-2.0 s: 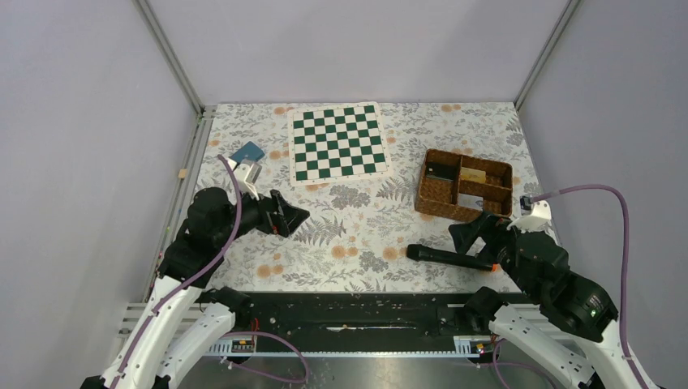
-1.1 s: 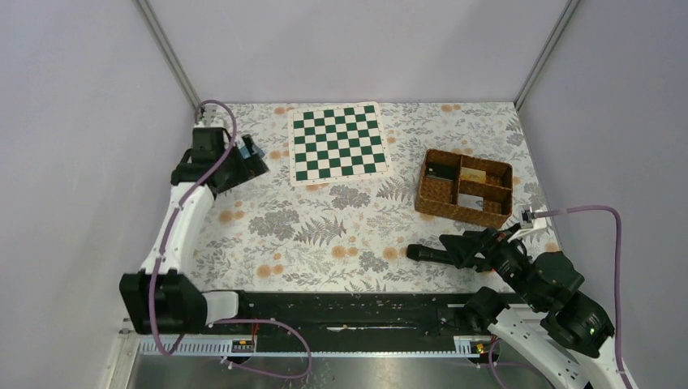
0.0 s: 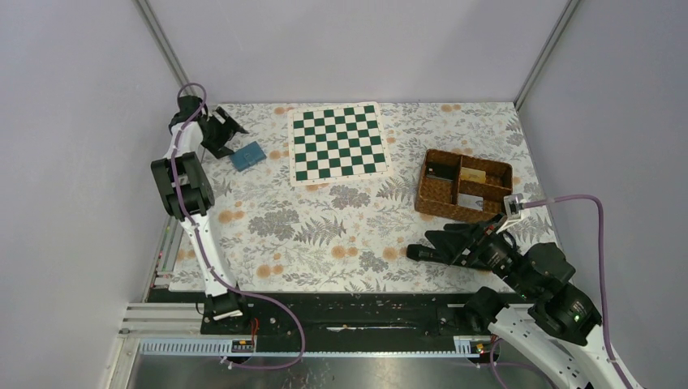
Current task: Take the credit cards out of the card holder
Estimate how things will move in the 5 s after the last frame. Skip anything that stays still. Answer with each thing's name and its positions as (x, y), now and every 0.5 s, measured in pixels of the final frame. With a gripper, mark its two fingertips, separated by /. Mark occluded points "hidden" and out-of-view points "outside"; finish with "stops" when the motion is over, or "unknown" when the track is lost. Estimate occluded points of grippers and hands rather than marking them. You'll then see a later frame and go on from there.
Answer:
blue card holder: (247, 156) (255, 158) (254, 165) (261, 191) (264, 203) (268, 206) (295, 217) (327, 229) (335, 230) (343, 231) (345, 231)
robot's left gripper: (234, 151)/(246, 133) (242, 156)/(257, 143) (244, 171)/(257, 164) (248, 194)/(263, 187) (250, 195)/(268, 186) (250, 200)/(262, 192) (283, 214)/(291, 209) (319, 234)/(326, 231) (328, 238)/(337, 234) (322, 234)/(332, 229) (323, 235)/(332, 231)
robot's right gripper: (426, 230)/(443, 224) (431, 231)/(447, 224) (444, 235)/(459, 230) (446, 235)/(461, 231) (447, 240)/(461, 236) (444, 244)/(458, 238) (431, 245)/(446, 241) (419, 248)/(434, 249) (397, 238)/(414, 239) (368, 220)/(387, 219) (356, 226)/(369, 225)

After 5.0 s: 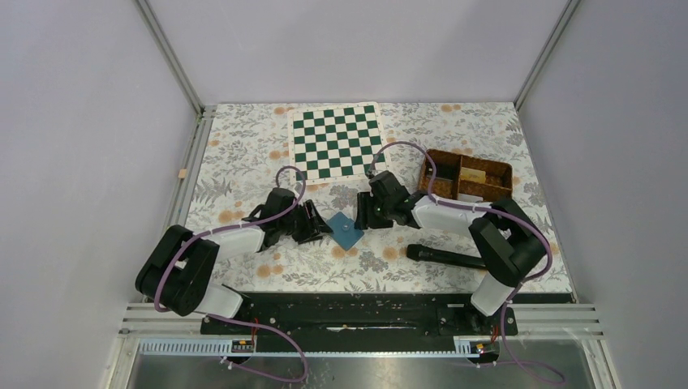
robot's left gripper: (323, 235)/(332, 231) (327, 234)/(335, 230) (336, 240)/(342, 238) (337, 254)/(343, 251) (336, 239)/(341, 237) (337, 239)/(341, 237) (338, 239)/(341, 237) (338, 239)/(341, 237) (339, 239)/(341, 237) (328, 241)/(340, 236) (325, 251)/(344, 248)
robot's right gripper: (356, 226)/(370, 225) (356, 231)/(359, 231) (361, 244)/(363, 244) (373, 244)/(379, 244) (357, 228)/(366, 227) (351, 236)/(360, 235) (351, 236)/(359, 234) (355, 234)/(356, 234) (356, 235)/(356, 235) (363, 238)/(363, 238) (361, 236)/(361, 236)

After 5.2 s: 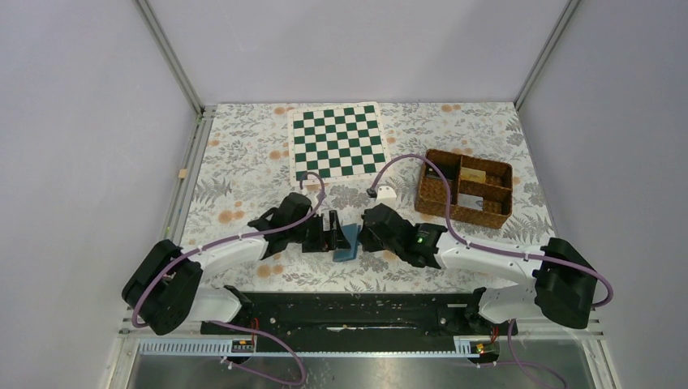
robot's left gripper: (329, 249)/(350, 246) (328, 247)/(348, 246) (322, 240)/(340, 239) (305, 239)/(318, 236) (298, 230)/(314, 226) (334, 231)/(349, 232) (344, 241)/(360, 243) (342, 244)/(360, 246) (344, 245)/(365, 250) (345, 244)/(358, 248) (345, 256)/(353, 257)
robot's right gripper: (360, 236)/(360, 236) (361, 237)/(361, 237) (372, 246)/(372, 246) (379, 247)/(379, 247) (375, 241)/(375, 241) (372, 239)/(372, 239) (373, 239)/(373, 239) (381, 242)/(381, 242) (381, 244)/(381, 244) (381, 244)/(381, 244) (384, 240)/(388, 239)

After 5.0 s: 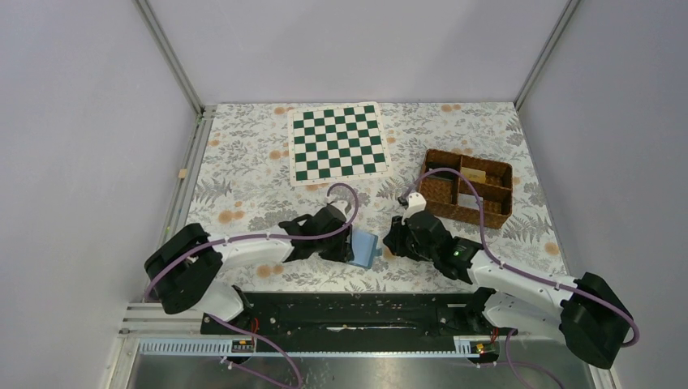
robot's left gripper: (344, 255)/(353, 257) (345, 255)/(355, 254) (339, 251)/(347, 250) (328, 245)/(337, 245) (358, 237)/(367, 240) (339, 243)/(362, 251) (335, 244)/(360, 256) (336, 244)/(354, 253) (333, 242)/(349, 249) (330, 240)/(350, 249) (334, 242)/(358, 252)
robot's right gripper: (384, 239)/(388, 239) (373, 241)/(377, 240) (364, 246)/(364, 246) (367, 251)/(367, 251) stops

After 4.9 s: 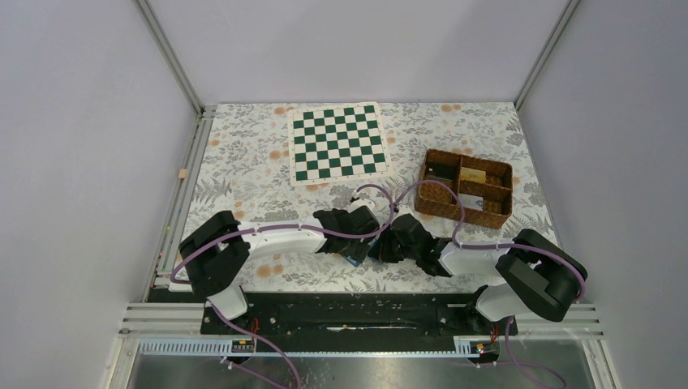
robot's left gripper: (335, 241)/(358, 252) (334, 242)/(358, 253) (335, 242)/(357, 252) (339, 242)/(349, 247) (339, 242)/(344, 244) (342, 252)/(347, 253) stops
robot's right gripper: (370, 253)/(370, 253) (370, 253)/(370, 253) (370, 253)/(370, 253) (370, 253)/(370, 253) (373, 253)/(373, 253) (368, 245)/(368, 245) (365, 249)/(365, 249) (364, 246)/(367, 247) (365, 244)/(370, 245) (358, 242)/(364, 244) (351, 243)/(358, 246)

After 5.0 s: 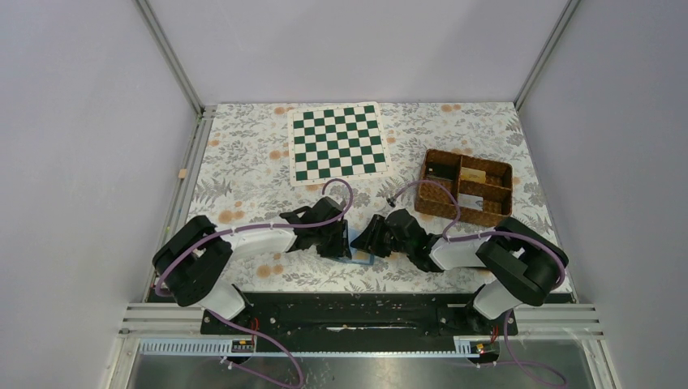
robot's left gripper: (344, 256)/(350, 256) (333, 253)/(352, 253) (330, 253)/(350, 255) (332, 253)/(347, 255) (336, 253)/(341, 254) (337, 255)/(340, 256) (339, 257)/(342, 257) (328, 248)/(339, 247) (308, 235)/(320, 234) (351, 244)/(360, 245) (343, 234)/(353, 235)
robot's right gripper: (352, 243)/(358, 246) (350, 243)/(356, 246) (345, 242)/(350, 245) (341, 239)/(346, 242) (338, 236)/(343, 240) (347, 241)/(350, 243) (353, 245)/(354, 246) (353, 245)/(353, 245) (354, 244)/(355, 245) (354, 243)/(354, 244) (345, 238)/(346, 238)

